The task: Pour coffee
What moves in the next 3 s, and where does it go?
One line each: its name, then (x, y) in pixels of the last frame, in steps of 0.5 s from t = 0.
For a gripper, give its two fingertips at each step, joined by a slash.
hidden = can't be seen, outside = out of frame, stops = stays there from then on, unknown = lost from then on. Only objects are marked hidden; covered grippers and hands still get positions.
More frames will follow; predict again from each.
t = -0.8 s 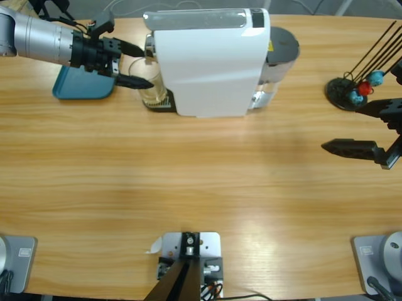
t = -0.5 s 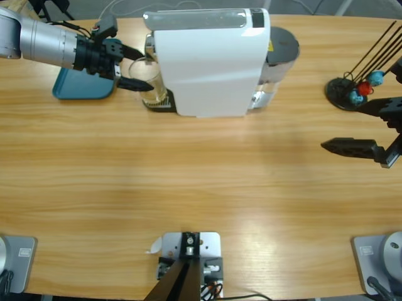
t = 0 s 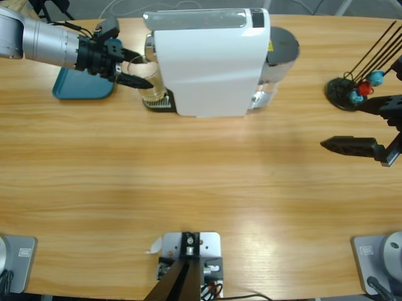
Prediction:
clear glass cup: (147, 78) (118, 66) (53, 33) (81, 53) stops
robot's left gripper: (140, 71)/(140, 71) (108, 59)/(108, 59) (43, 25)/(43, 25) (72, 47)/(72, 47) (61, 50)/(90, 53) (25, 23)/(60, 27) (50, 110)/(61, 147)
robot's right gripper: (337, 144)/(370, 108) (337, 144)/(370, 108) (336, 146)/(369, 109) (336, 146)/(369, 109) (336, 146)/(368, 110) (336, 148)/(369, 110) (365, 145)/outside

